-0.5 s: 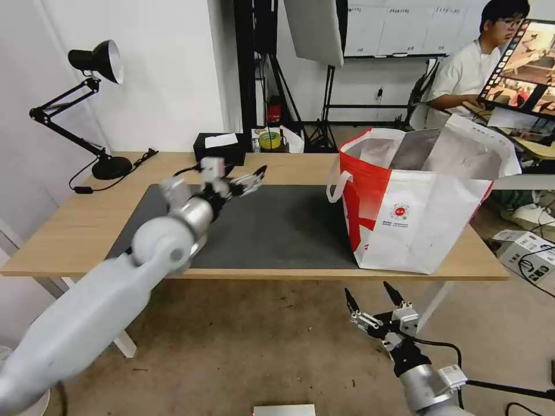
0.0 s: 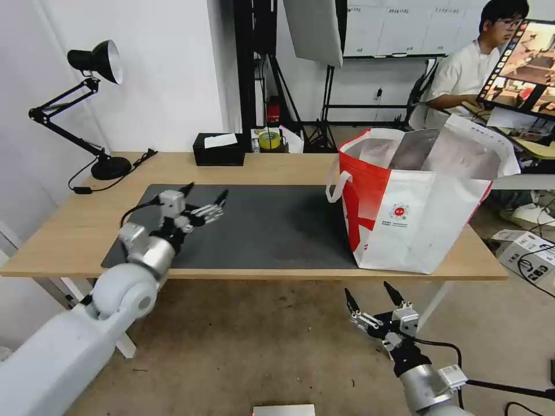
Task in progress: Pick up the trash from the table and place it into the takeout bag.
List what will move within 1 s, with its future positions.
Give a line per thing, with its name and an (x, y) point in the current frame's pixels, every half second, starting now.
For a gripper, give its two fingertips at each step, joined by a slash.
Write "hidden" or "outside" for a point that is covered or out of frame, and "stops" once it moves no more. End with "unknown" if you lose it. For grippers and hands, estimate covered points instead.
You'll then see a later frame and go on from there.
robot's left gripper: (194, 184)/(229, 191) (126, 242)/(166, 242) (129, 272)/(169, 272)

